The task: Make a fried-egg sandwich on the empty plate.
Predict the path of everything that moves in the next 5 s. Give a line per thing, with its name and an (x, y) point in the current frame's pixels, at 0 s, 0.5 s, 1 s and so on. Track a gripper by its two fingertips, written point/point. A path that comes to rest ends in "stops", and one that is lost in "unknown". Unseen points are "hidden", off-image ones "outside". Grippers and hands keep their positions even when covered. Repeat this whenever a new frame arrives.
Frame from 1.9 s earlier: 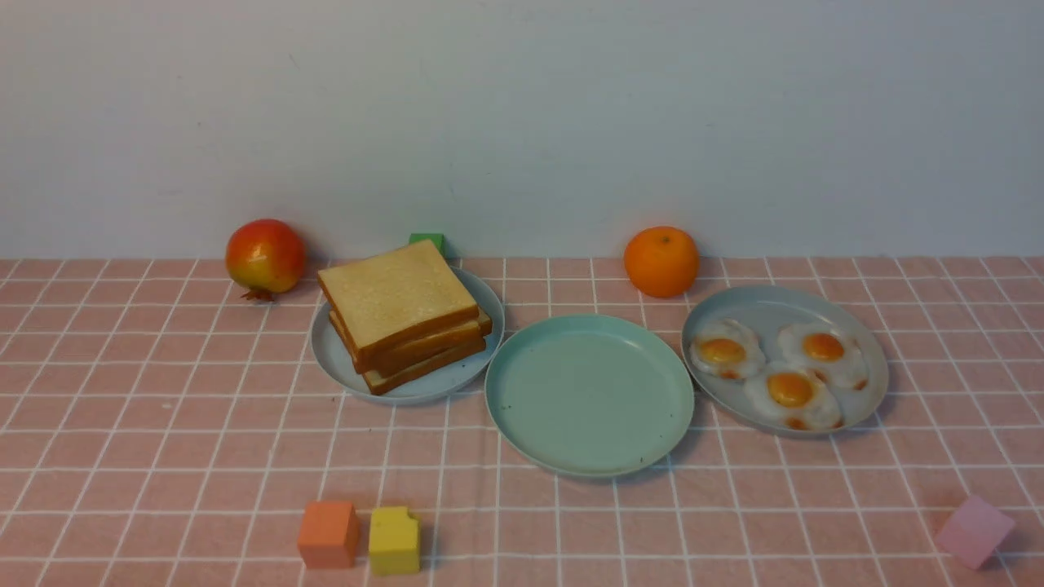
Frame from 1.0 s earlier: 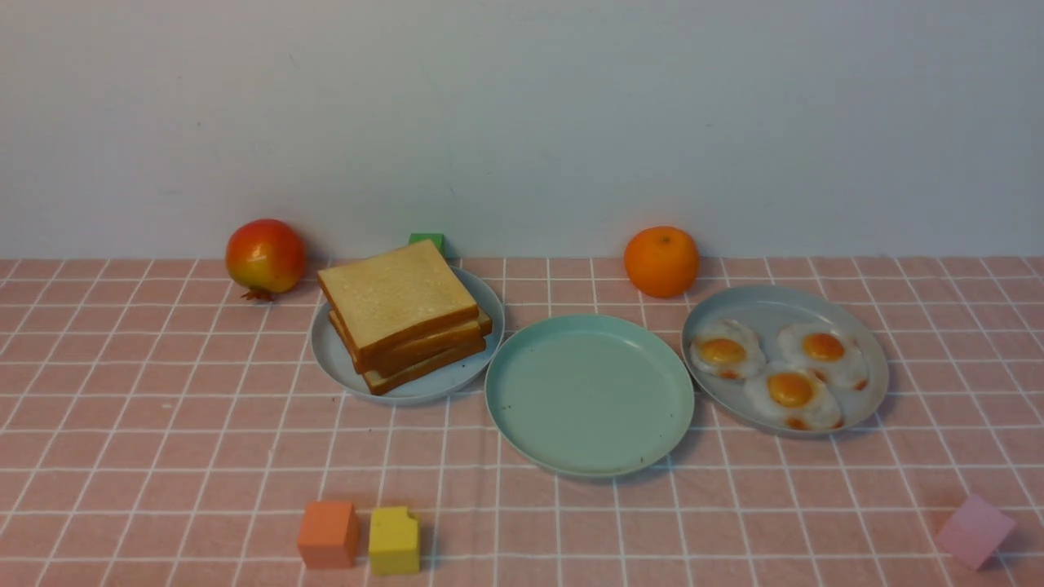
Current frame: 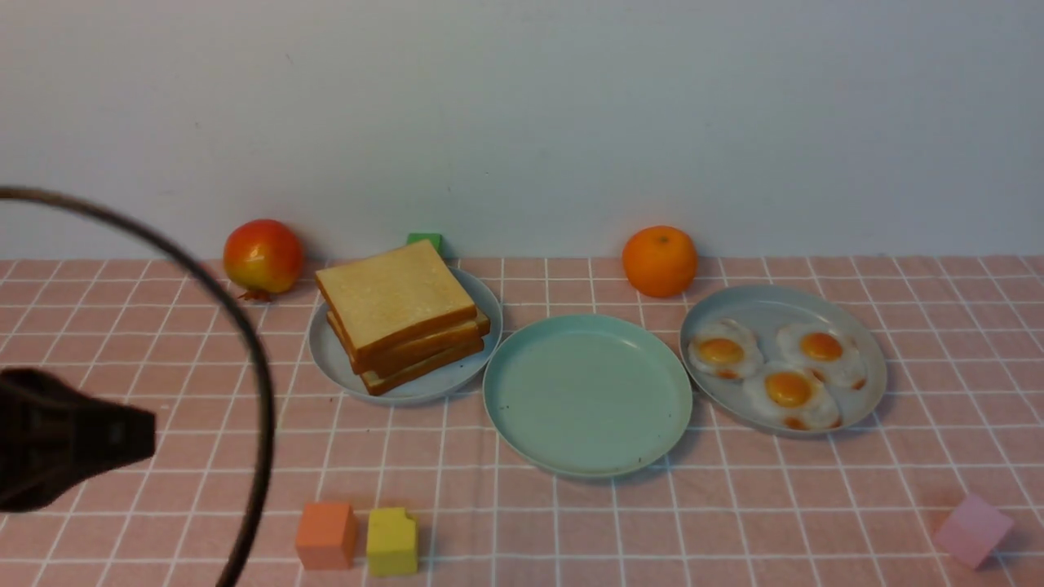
toast slice: (398, 300) (398, 300) (398, 300) (398, 300) (398, 300) (395, 298) (431, 251) (530, 312) (579, 379) (583, 392) (586, 398)
robot's left gripper: (129, 445)/(131, 445) (399, 441)/(401, 441) (394, 375)/(396, 376) (423, 313)/(426, 314) (394, 293)/(429, 320) (409, 304)/(427, 319) (441, 262)/(442, 263) (617, 354)/(618, 355) (618, 403)/(619, 405) (613, 402)/(634, 438) (660, 247)/(665, 250)

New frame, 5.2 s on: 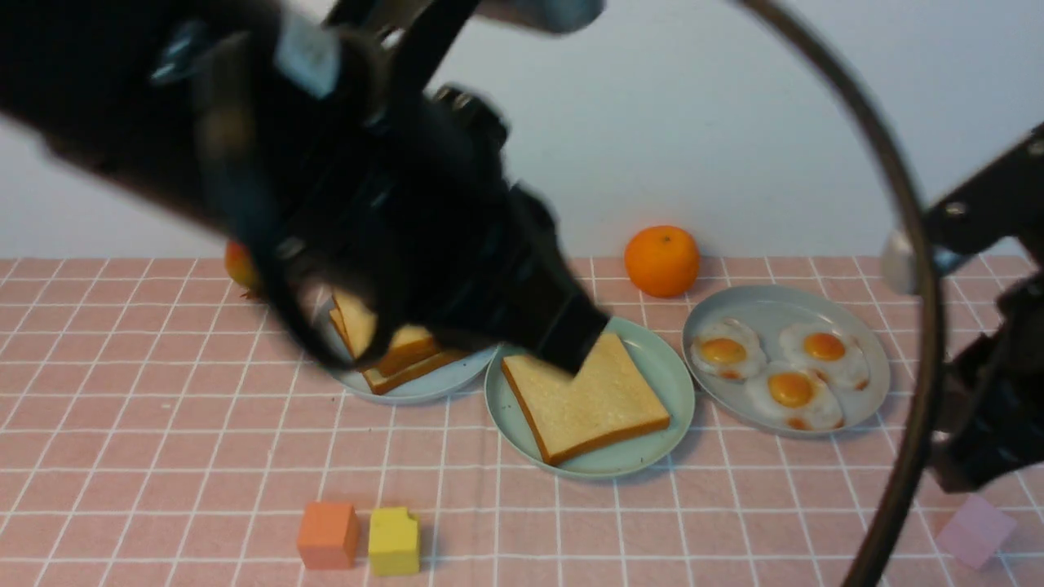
fried egg: (726, 351) (726, 351) (726, 351) (726, 349) (727, 344) (729, 341) hidden hidden hidden hidden (579, 396)
robot's left gripper: (568, 326)/(570, 327) (212, 533)/(214, 536) (191, 585)/outside (194, 578)/(195, 580) (194, 575)/(196, 578) (194, 578)/(195, 581) (175, 536)/(176, 538) (191, 518)/(192, 520) (188, 520)/(190, 521) (191, 525)/(192, 527) (310, 530)/(312, 531)
robot's right gripper: (926, 412)/(948, 391) (792, 378)/(814, 355) (741, 394)/(753, 343) (730, 384)/(739, 332) (723, 375)/(729, 326) (731, 357)/(732, 343) (759, 273)/(763, 263) (583, 357)/(587, 345) (565, 377)/(568, 366) (545, 409)/(571, 345) (682, 361)/(724, 315)

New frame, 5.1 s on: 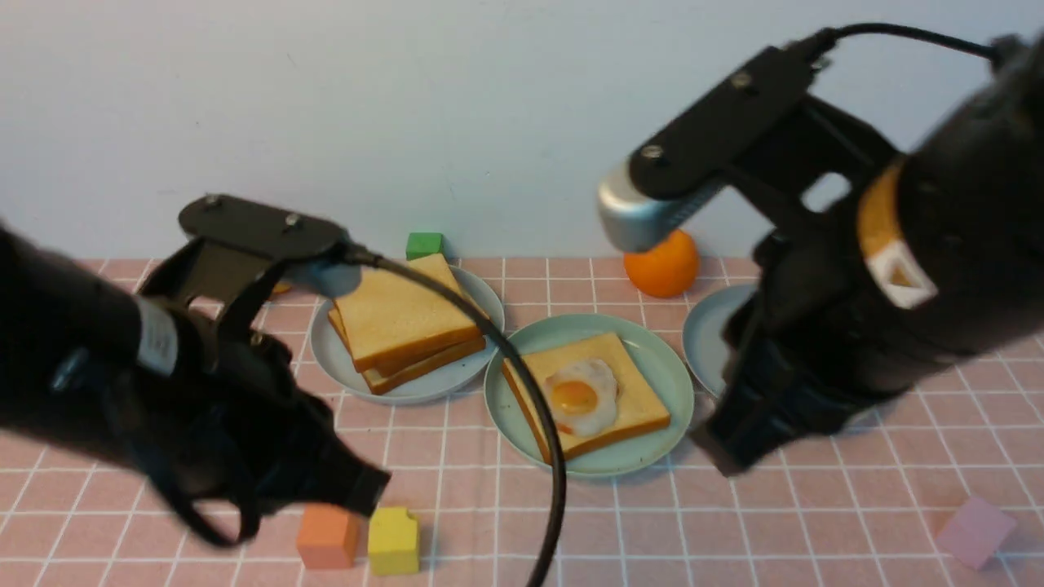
toast slice: (405, 310) (405, 310) (405, 310) (401, 306) (391, 260) (511, 302) (593, 368) (591, 385) stops
robot's left gripper: (331, 489)/(333, 489) (413, 337)/(415, 339) (411, 316)/(440, 351) (414, 316)/(428, 338) (419, 309)/(420, 310) (562, 314)/(563, 316) (625, 402)/(626, 404) (621, 412)/(622, 416) (609, 389)/(632, 435) (583, 181)/(585, 182) (323, 425)/(325, 426)
robot's right gripper: (731, 381)/(758, 353) (1001, 457)/(1001, 457) outside outside outside outside outside outside outside outside outside

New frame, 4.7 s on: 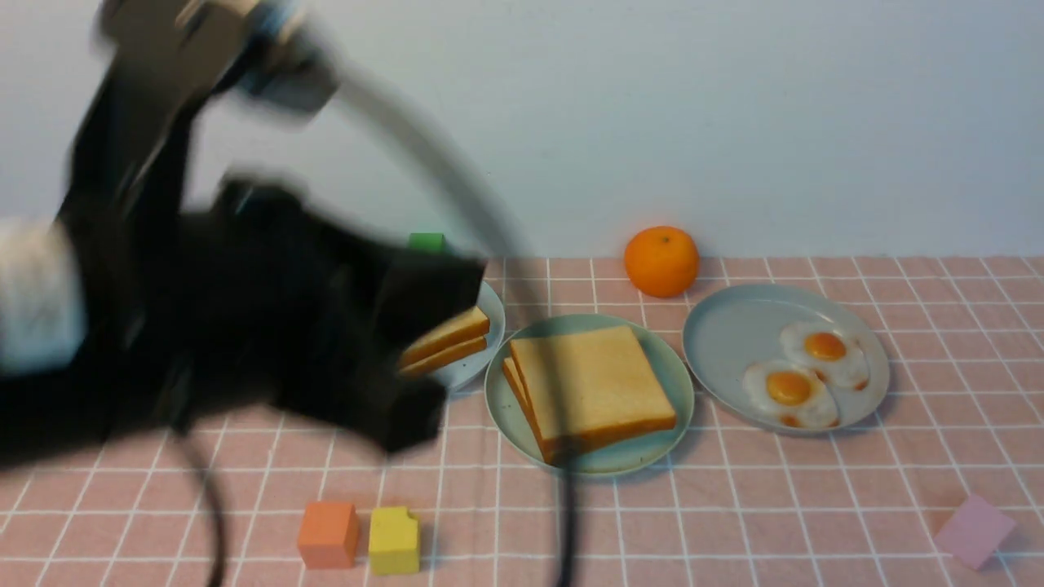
robot's left gripper: (461, 292)/(462, 293) (303, 439)/(304, 440) (310, 478)/(312, 479) (312, 493)/(314, 494) (313, 498)/(314, 499) (313, 507)/(315, 509) (313, 507)/(315, 509) (306, 500)/(308, 501) (20, 579)/(22, 579) outside outside

